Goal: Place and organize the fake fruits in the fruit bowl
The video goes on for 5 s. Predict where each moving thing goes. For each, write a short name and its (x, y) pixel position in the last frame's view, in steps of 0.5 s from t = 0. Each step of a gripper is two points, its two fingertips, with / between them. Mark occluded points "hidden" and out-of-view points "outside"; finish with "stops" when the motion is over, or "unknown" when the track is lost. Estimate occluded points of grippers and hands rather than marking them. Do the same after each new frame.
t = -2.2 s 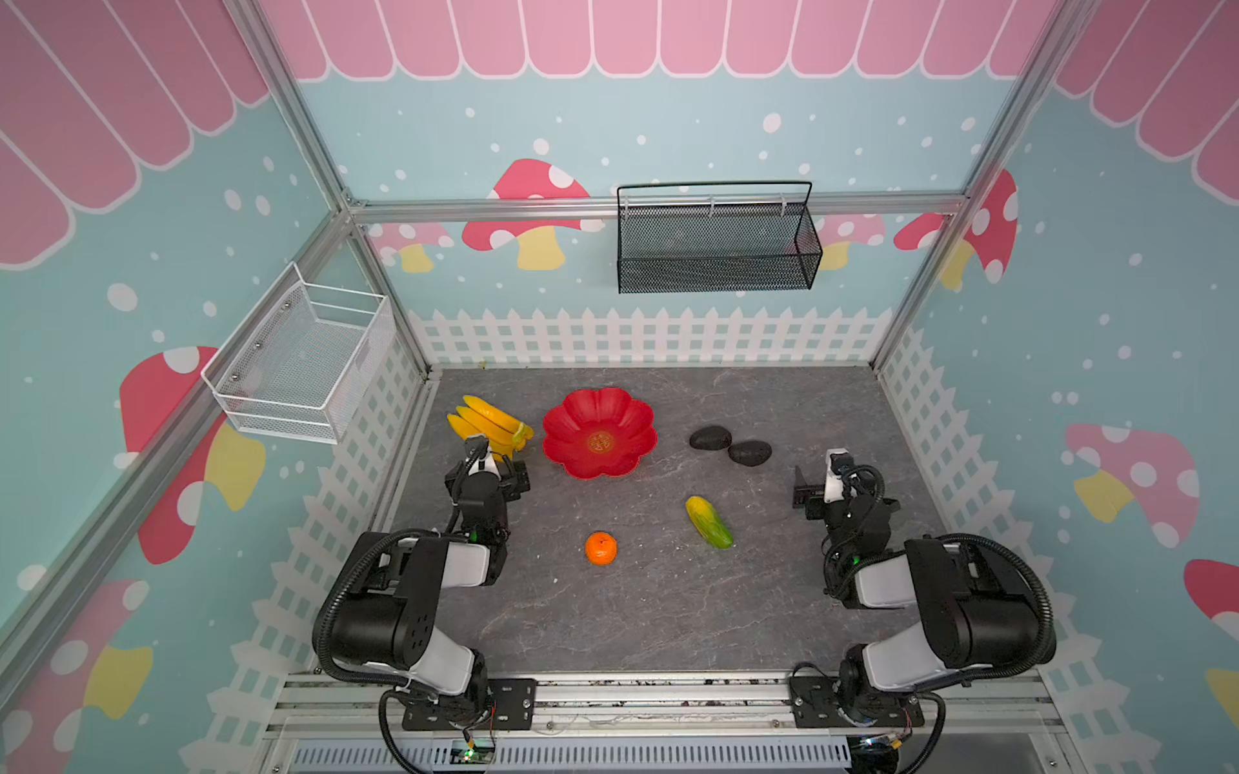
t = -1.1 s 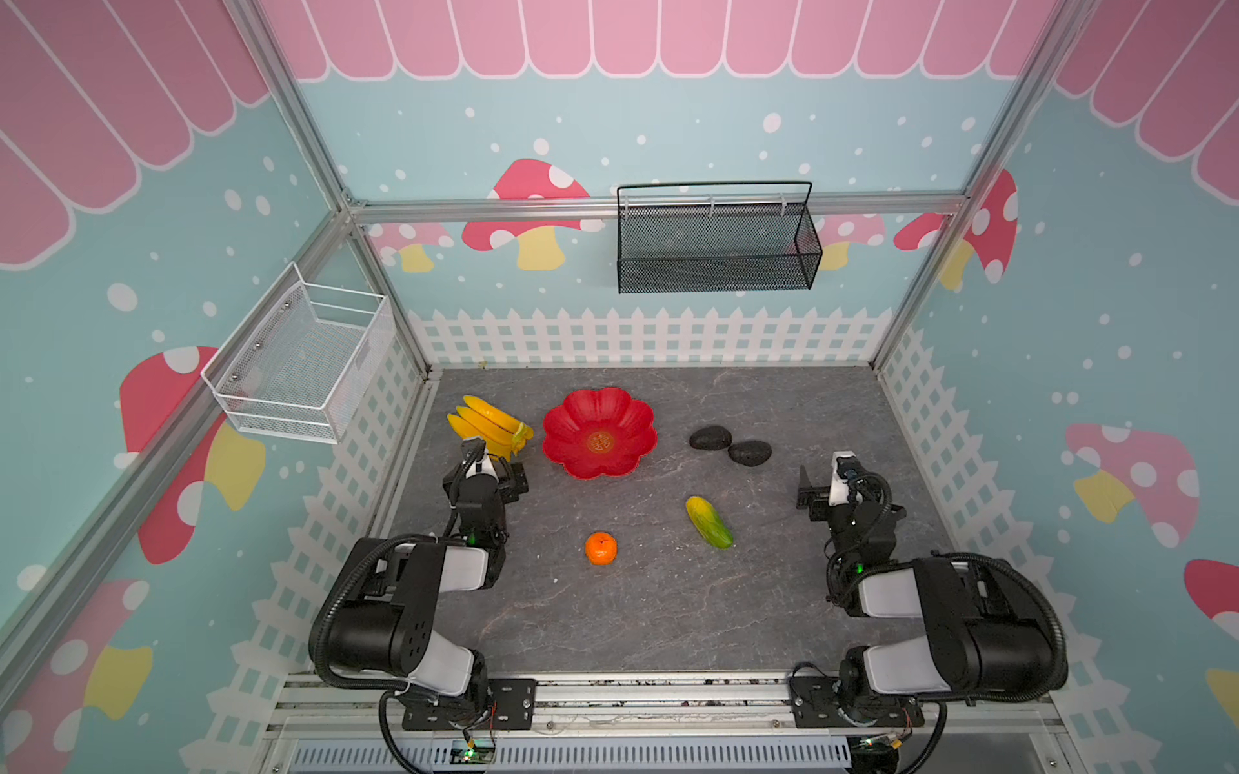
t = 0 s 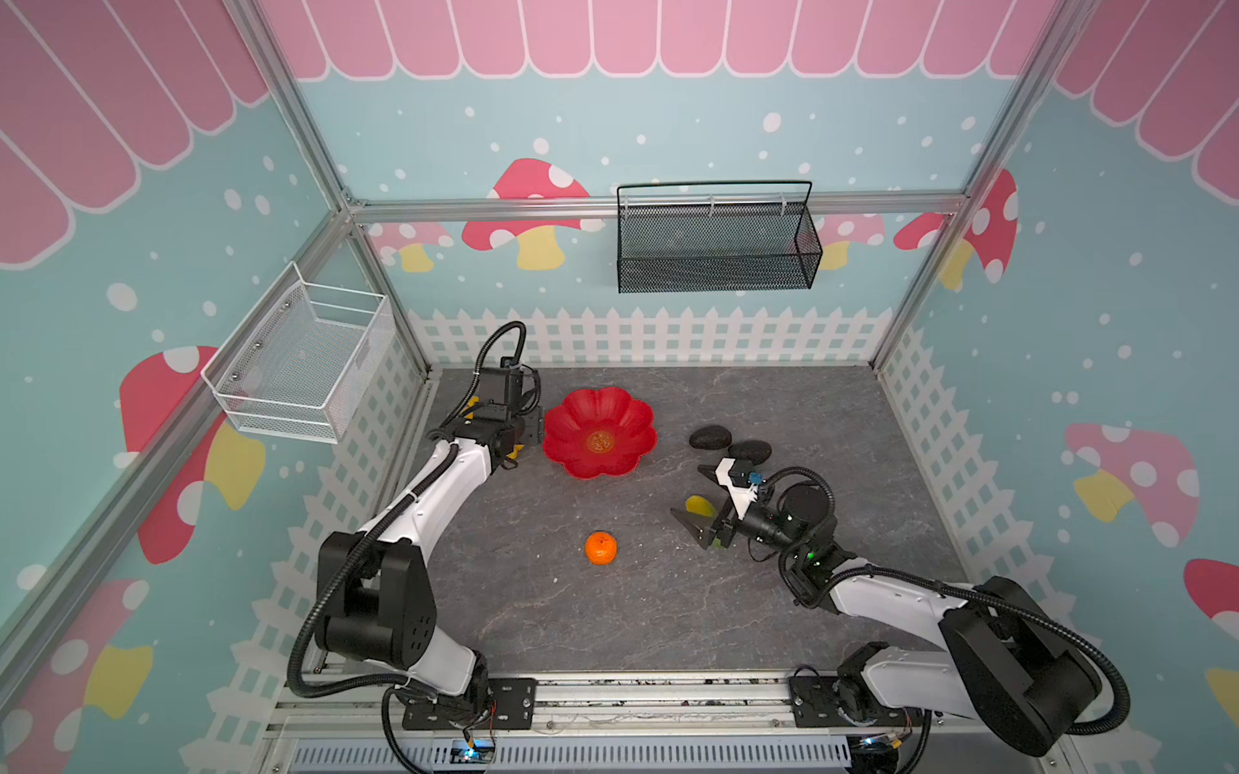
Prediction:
yellow banana bunch: (490, 426) (488, 430) (485, 430) (483, 428) (529, 429) (592, 431) stops
robot's left gripper: (500, 416)/(535, 419) (509, 427)/(538, 429) (507, 431)/(528, 433) (515, 432)/(519, 433) (540, 415)/(544, 416) (622, 423)/(626, 424) (632, 427)/(635, 428) (626, 432)/(638, 435) (613, 419)/(656, 429) (595, 441)/(642, 462) (608, 467)/(649, 495)
robot's right gripper: (672, 508)/(698, 469) (664, 514)/(685, 473) (658, 516)/(677, 475) (656, 516)/(674, 476) (657, 510)/(678, 473) (666, 497)/(692, 465) (674, 489)/(702, 460) (675, 488)/(703, 460) (691, 475)/(721, 453) (718, 446)/(760, 435) (727, 467)/(762, 440)

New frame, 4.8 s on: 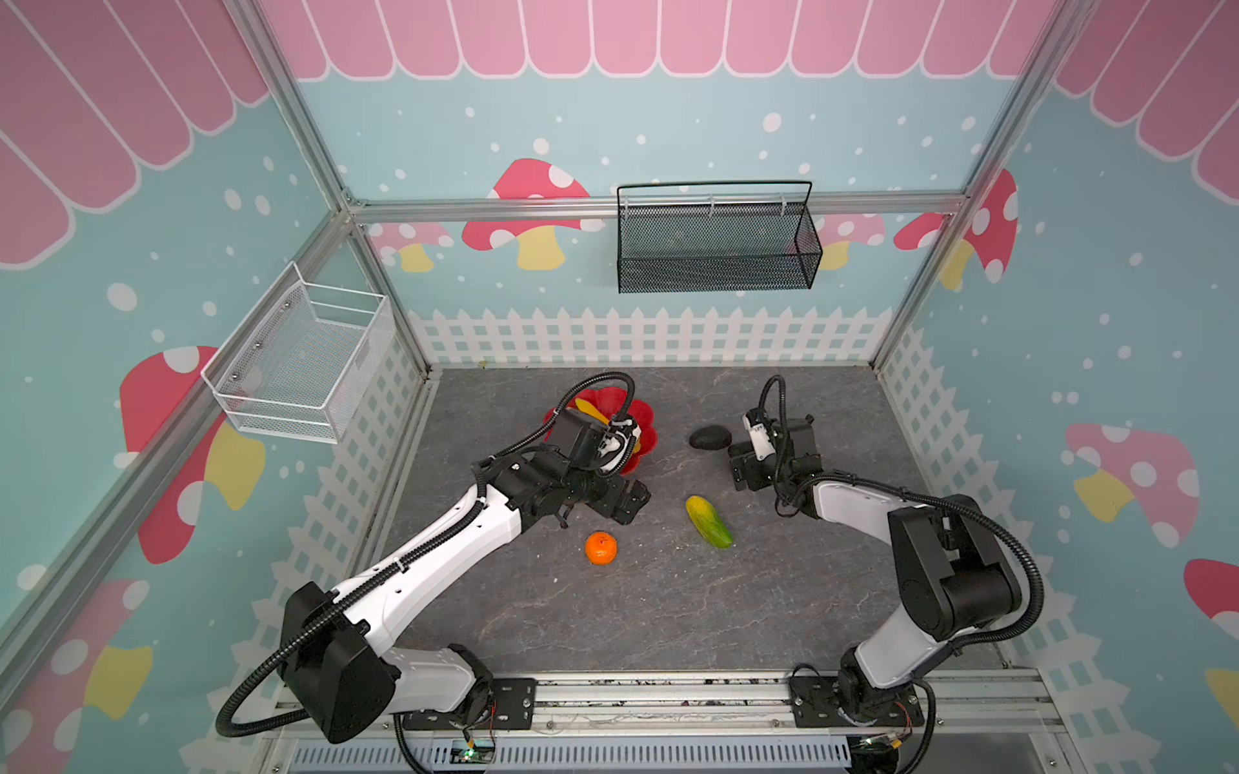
dark avocado: (749, 453) (749, 453) (747, 455) (742, 458) (730, 474) (730, 474) (731, 467) (700, 419) (631, 401) (615, 403) (613, 405)
robot's left gripper: (606, 470)/(647, 498) (608, 467)/(649, 495) (599, 456)/(642, 483) (587, 451)/(632, 475) (568, 443)/(615, 461) (567, 443)/(615, 461) (567, 443)/(615, 461) (549, 438)/(597, 450) (536, 435)/(585, 444) stops
robot's right gripper: (729, 463)/(769, 449) (744, 463)/(762, 426) (743, 470)/(751, 441) (744, 462)/(747, 446) (721, 477)/(723, 461) (721, 496)/(726, 465) (723, 494)/(726, 475) (682, 413)/(689, 394) (610, 402)/(619, 389) (598, 398)/(608, 386) (599, 399)/(609, 388)

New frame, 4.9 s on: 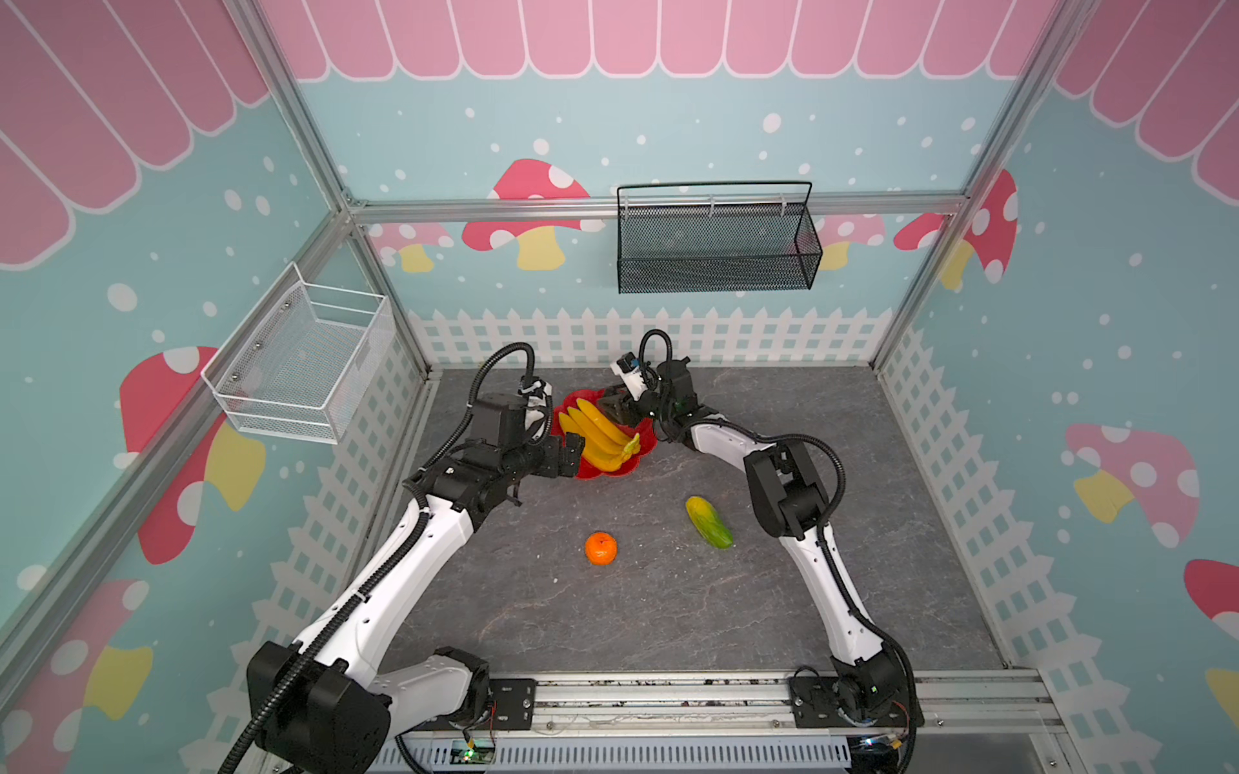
dark avocado: (710, 437) (710, 437) (710, 437) (707, 440) (701, 441) (701, 439) (703, 439) (703, 441) (701, 440) (688, 428) (640, 395)
robot's left gripper: (533, 433)/(582, 442) (533, 433)/(582, 442) (536, 434)/(585, 443) (576, 452)/(619, 467) (576, 452)/(620, 468) (574, 453)/(618, 468) (571, 452)/(616, 467) (570, 451)/(615, 466) (564, 449)/(609, 462) stops
robot's right gripper: (599, 400)/(609, 389) (599, 400)/(611, 387) (615, 402)/(635, 384) (706, 423)/(728, 399) (703, 458)/(719, 429) (692, 444)/(702, 418) (689, 432)/(693, 420) (690, 437)/(702, 409) (698, 447)/(704, 419) (693, 441)/(696, 426) (634, 405)/(641, 389)

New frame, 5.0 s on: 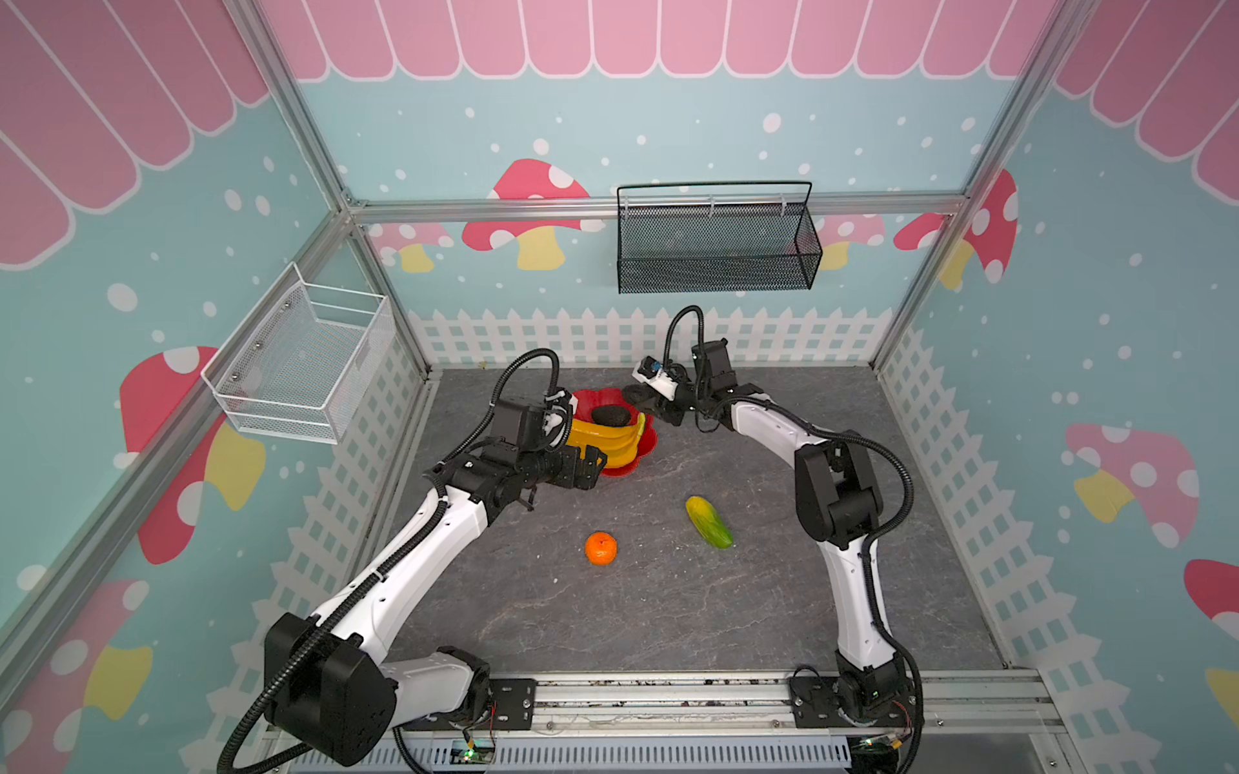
dark avocado: (641, 395) (637, 401) (634, 403) (627, 416) stops
yellow-green papaya: (709, 521) (709, 521) (709, 521) (709, 521) (709, 521) (709, 521) (705, 515) (645, 389) (614, 380) (607, 380) (602, 393)
robot's left gripper: (559, 447)/(604, 459) (556, 446)/(601, 457) (555, 446)/(600, 457) (555, 446)/(600, 457) (578, 456)/(622, 472) (588, 459)/(631, 480) (578, 454)/(623, 473) (552, 440)/(599, 452) (532, 432)/(579, 439) stops
robot's right gripper: (638, 405)/(645, 389) (629, 404)/(637, 390) (628, 409)/(638, 392) (628, 423)/(645, 396) (690, 434)/(719, 409) (691, 519)/(718, 492) (692, 514)/(703, 504) (633, 392)/(642, 378) (602, 386)/(608, 370) (598, 391)/(601, 371) (597, 405)/(599, 380)

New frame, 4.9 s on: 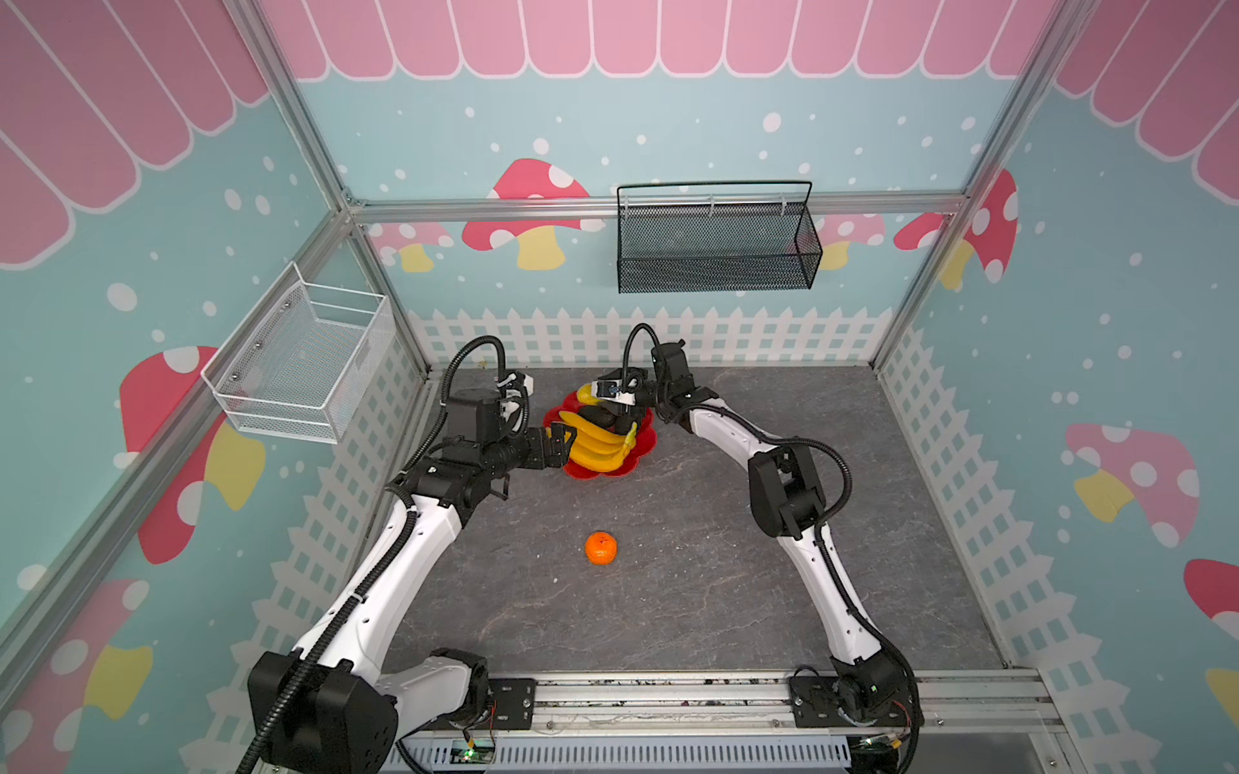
small orange: (600, 548) (600, 548) hidden hidden hidden hidden hidden hidden (581, 462) stops
robot's left gripper: (527, 429)/(574, 432) (528, 429)/(573, 431) (568, 476)/(615, 486) (579, 545)/(625, 555) (592, 543)/(621, 549) (573, 480)/(599, 480) (569, 462)/(593, 461) (567, 460)/(597, 459) (555, 443)/(601, 442) (461, 488)/(513, 475) (457, 484)/(505, 472)
robot's right gripper: (598, 402)/(600, 378) (594, 404)/(598, 373) (641, 378)/(670, 337) (686, 550)/(708, 511) (680, 560)/(697, 521) (670, 548)/(687, 508) (671, 537)/(691, 496) (671, 537)/(691, 497) (671, 537)/(691, 496) (737, 499)/(778, 475) (815, 494)/(868, 498)

